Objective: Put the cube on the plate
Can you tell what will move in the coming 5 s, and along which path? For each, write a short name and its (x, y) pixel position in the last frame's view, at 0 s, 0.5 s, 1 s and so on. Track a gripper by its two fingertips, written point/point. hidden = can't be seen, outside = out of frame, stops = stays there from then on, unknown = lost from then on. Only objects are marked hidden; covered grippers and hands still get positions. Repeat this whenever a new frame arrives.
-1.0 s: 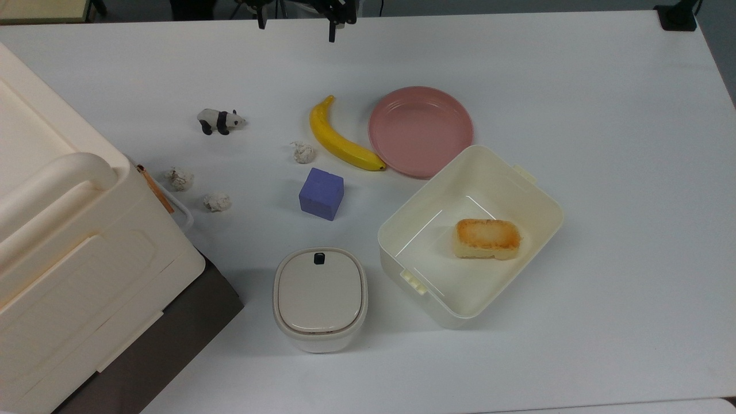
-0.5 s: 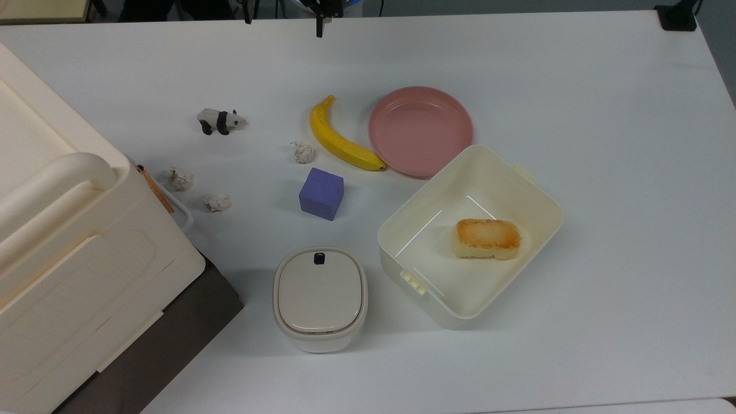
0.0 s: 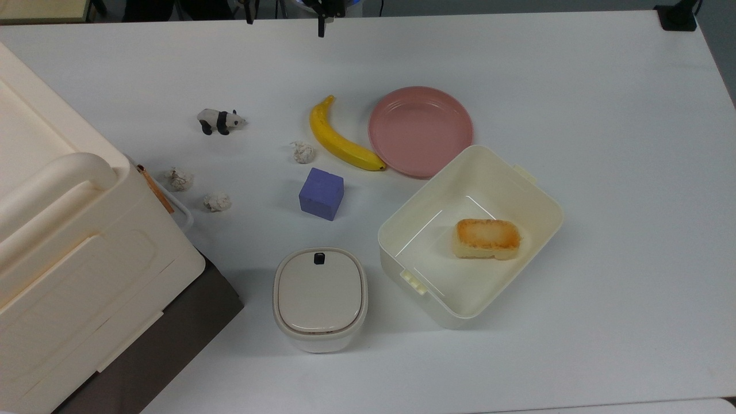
gripper: (255, 21)/(319, 33) (255, 18)/(319, 29) (257, 16)/(320, 25) (262, 24)/(324, 32) (265, 49)/(325, 63) (265, 52)/(324, 68) (271, 61)/(320, 74) (293, 85)/(307, 89) (279, 107)/(330, 120) (296, 155)/(347, 172) (300, 165)/(346, 188)

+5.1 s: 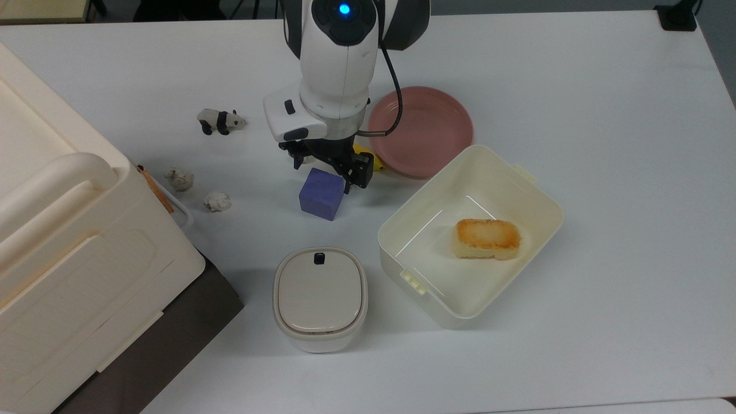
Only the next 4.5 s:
purple cube: (322, 193) (320, 193) (315, 194) (327, 172) (384, 131) (411, 118) stops
gripper: (301, 166)/(346, 188) (295, 174)/(338, 199) (302, 182)/(335, 201) (311, 164)/(339, 178) (376, 120)/(404, 130) (403, 105)/(430, 115) (396, 98)/(440, 115) (371, 89)/(418, 109) (278, 55)/(333, 81) outside/(272, 19)

